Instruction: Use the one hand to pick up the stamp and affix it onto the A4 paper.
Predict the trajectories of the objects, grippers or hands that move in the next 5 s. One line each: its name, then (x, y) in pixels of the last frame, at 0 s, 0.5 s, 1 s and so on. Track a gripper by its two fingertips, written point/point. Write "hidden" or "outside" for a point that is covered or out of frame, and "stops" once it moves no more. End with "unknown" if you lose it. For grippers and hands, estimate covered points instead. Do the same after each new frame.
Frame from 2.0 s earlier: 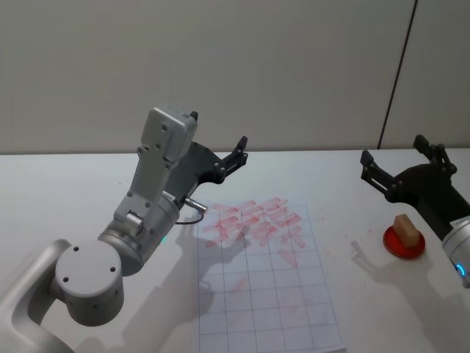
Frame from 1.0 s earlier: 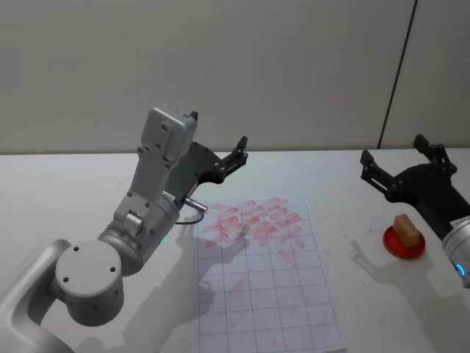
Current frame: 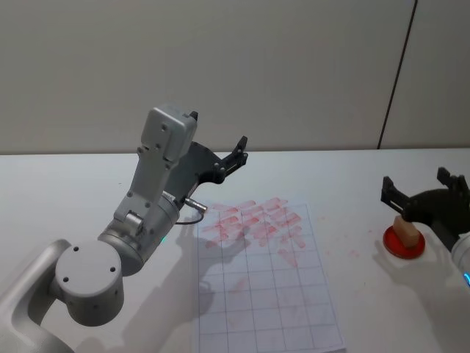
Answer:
wooden block stamp: (406, 230) (406, 230) (406, 230) (406, 230) (406, 230) (407, 232) (408, 234) (408, 234) (409, 210) (385, 200) (344, 213)
robot's right gripper: (385, 183)/(436, 173) (386, 205)/(434, 195) (383, 218)/(428, 206) (391, 228)/(423, 219) (399, 231)/(410, 227) (400, 232)/(410, 229) (401, 238)/(411, 235) (401, 242)/(411, 239) (403, 218)/(414, 216) (390, 188)/(401, 184) (340, 210)/(350, 206)

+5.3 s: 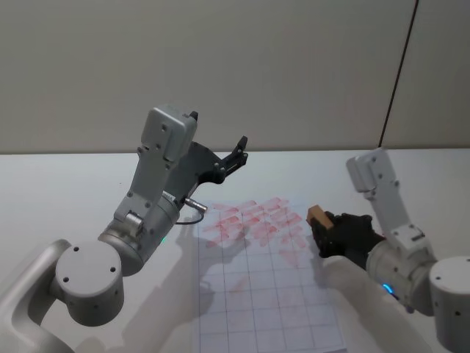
wooden block stamp: (320, 221) (304, 235) (295, 240) (293, 242) (293, 242) (295, 240) (316, 211) (369, 203) (395, 211) (409, 222) (405, 228)
robot's right gripper: (317, 223)/(326, 218) (298, 238)/(307, 233) (290, 245)/(299, 241) (288, 250)/(297, 245) (288, 253)/(297, 249) (289, 250)/(297, 246) (307, 216)/(316, 211) (361, 204)/(371, 201) (398, 218)/(409, 215) (402, 225)/(413, 223) (388, 224)/(412, 218)

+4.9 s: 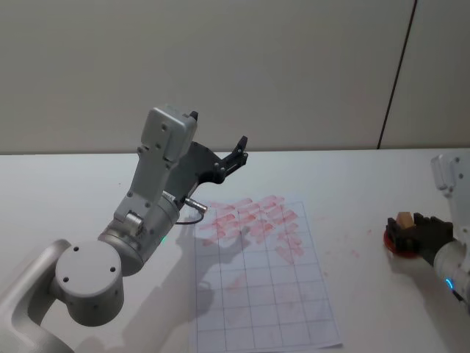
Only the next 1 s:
robot's right gripper: (392, 224)/(411, 220) (381, 213)/(421, 204) (392, 186)/(441, 174)

